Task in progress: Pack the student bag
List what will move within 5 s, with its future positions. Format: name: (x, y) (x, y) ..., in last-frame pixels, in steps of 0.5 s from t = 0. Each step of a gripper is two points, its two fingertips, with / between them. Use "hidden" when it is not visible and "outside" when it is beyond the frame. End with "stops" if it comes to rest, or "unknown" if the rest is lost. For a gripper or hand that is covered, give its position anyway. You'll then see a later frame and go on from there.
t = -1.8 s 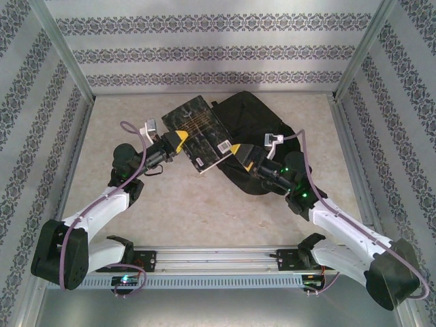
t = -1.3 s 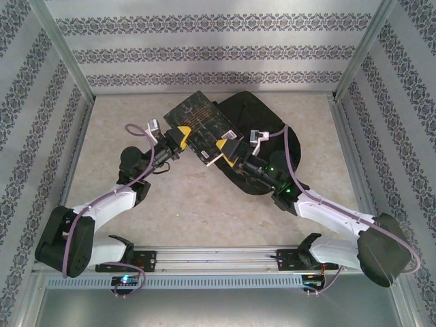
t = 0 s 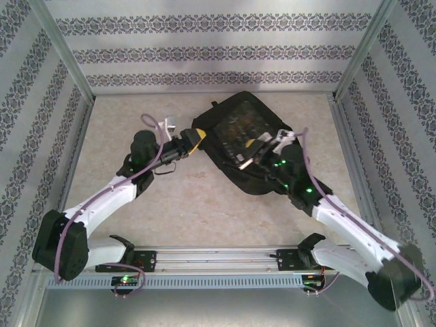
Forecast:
dark paperback book: (244, 134) (302, 143) (301, 148) (298, 148) (284, 147) (261, 146) (248, 145) (242, 145) (241, 147) (238, 151) (235, 153)
black backpack: (249, 142) (249, 142) (248, 142) (244, 143) (219, 147) (202, 151) (202, 152) (203, 152) (204, 152) (203, 154) (203, 156)
orange book: hidden hidden hidden hidden (219, 163) (209, 167) (210, 168) (210, 168) (210, 168) (207, 169) (202, 170)
white booklet: hidden hidden hidden hidden (244, 162) (231, 159) (231, 161) (231, 161) (231, 162) (228, 165) (225, 170)
robot's left gripper: (200, 140)/(204, 134) (231, 132)/(247, 137) (237, 135)/(251, 145) (239, 138)/(240, 139) (202, 131)/(203, 131) (198, 139)/(199, 138) (190, 134)/(203, 131) (214, 129)/(232, 133) (226, 139)/(227, 139) (206, 129)/(208, 129) (202, 127)/(203, 128)
robot's right gripper: (248, 143)/(250, 144) (300, 150)/(303, 152) (301, 155)/(303, 157) (298, 155)/(300, 157) (289, 153)/(291, 155) (264, 153)/(265, 155) (252, 150)/(253, 152) (247, 149)/(248, 151) (246, 149)/(247, 152) (245, 162)/(247, 164) (245, 158)/(246, 160)

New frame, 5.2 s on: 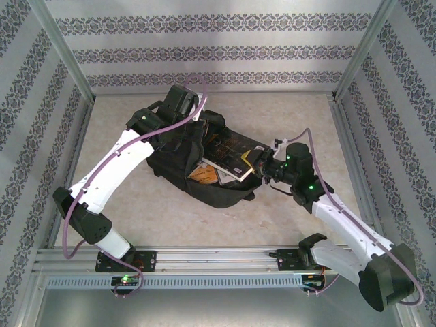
dark paperback book: (232, 152) (214, 145) (194, 138) (193, 146) (196, 152) (196, 153) hidden hidden hidden hidden hidden
robot's left gripper: (203, 127)/(204, 128) (202, 123)/(203, 124) (205, 121)/(207, 122) (201, 123)/(202, 124) (217, 138)/(218, 138) (209, 136)/(226, 137) (169, 138)/(188, 130) (158, 176)/(171, 164) (170, 169)/(173, 165) stops
robot's right gripper: (242, 157)/(243, 159) (225, 150)/(226, 153) (197, 143)/(200, 148) (199, 151)/(212, 159) (246, 160)/(257, 164) (247, 163)/(257, 164) (222, 166)/(230, 164) (192, 191)/(198, 188) (190, 191)/(195, 189) (184, 183)/(191, 182) (182, 185)/(189, 183)

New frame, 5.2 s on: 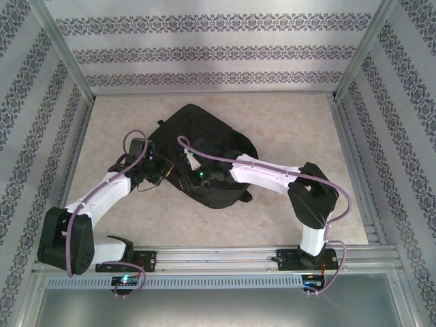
robot's right gripper: (184, 185)/(188, 184) (191, 182)/(191, 182) (201, 189)/(201, 189) (190, 194)/(194, 191) (182, 184)/(189, 181) (184, 185)/(184, 185) (188, 184)/(188, 184) (189, 176)/(189, 176) (187, 180)/(187, 180) (189, 182)/(190, 182) (194, 186)/(195, 186)

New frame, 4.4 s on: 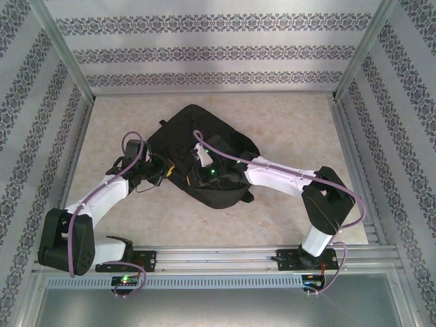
robot's left gripper: (173, 167)/(173, 166) (173, 167)/(173, 167) (173, 167)/(173, 167) (173, 167)/(173, 167) (173, 167)/(173, 167) (173, 167)/(173, 167) (173, 167)/(173, 167) (172, 167)/(173, 166) (172, 167)/(172, 166) (170, 167)/(171, 167) (164, 165)/(164, 165)
robot's right gripper: (189, 182)/(190, 182) (193, 186)/(195, 185) (191, 185)/(192, 185) (188, 181)/(195, 181) (192, 175)/(202, 174) (191, 181)/(200, 180) (187, 188)/(195, 187) (181, 188)/(187, 187) (187, 189)/(187, 189) (196, 192)/(196, 192) (214, 199)/(214, 199)

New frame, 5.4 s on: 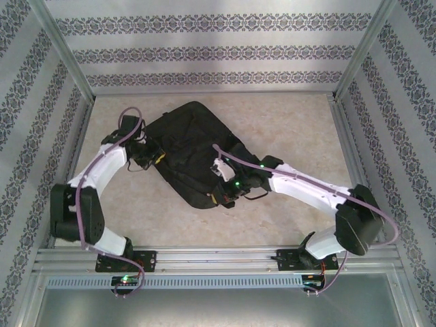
black backpack: (198, 154) (193, 152) (190, 154) (190, 154) (190, 154) (189, 155) (187, 154) (183, 153) stops
robot's left gripper: (161, 156)/(162, 156) (146, 145)/(155, 136) (147, 180)/(154, 171) (156, 177)/(160, 173) (155, 176)/(155, 176) (149, 175)/(149, 175) (148, 168)/(148, 168) (132, 154)/(143, 145) (135, 186)/(143, 177) (147, 188)/(152, 182) (147, 185)/(147, 185)
robot's right gripper: (215, 201)/(215, 201) (177, 192)/(177, 192) (172, 190)/(172, 190) (171, 193)/(171, 193) (180, 200)/(180, 200) (199, 198)/(199, 198) (199, 195)/(199, 195) (167, 188)/(167, 188) (166, 187)/(166, 187) (166, 188)/(166, 188) (176, 197)/(176, 197)

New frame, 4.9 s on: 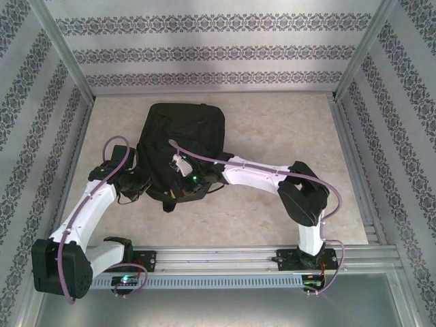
black backpack: (181, 152) (180, 152) (179, 152) (179, 151) (185, 152) (193, 153) stops
robot's left gripper: (147, 186)/(147, 185) (142, 185)/(143, 185) (138, 184)/(138, 184) (137, 184)/(137, 184) (155, 185)/(155, 184) (179, 195)/(179, 195) (165, 183)/(188, 182) (118, 151)/(145, 145) (118, 167)/(142, 163) (123, 153)/(147, 151) (122, 160)/(146, 158)
robot's right gripper: (174, 196)/(174, 196) (188, 195)/(188, 195) (207, 184)/(207, 184) (222, 164)/(222, 164) (243, 152)/(243, 152) (246, 151)/(253, 154) (242, 143)/(264, 146) (280, 135)/(307, 138) (293, 150)/(317, 153) (283, 148)/(305, 149) (280, 148)/(303, 148)

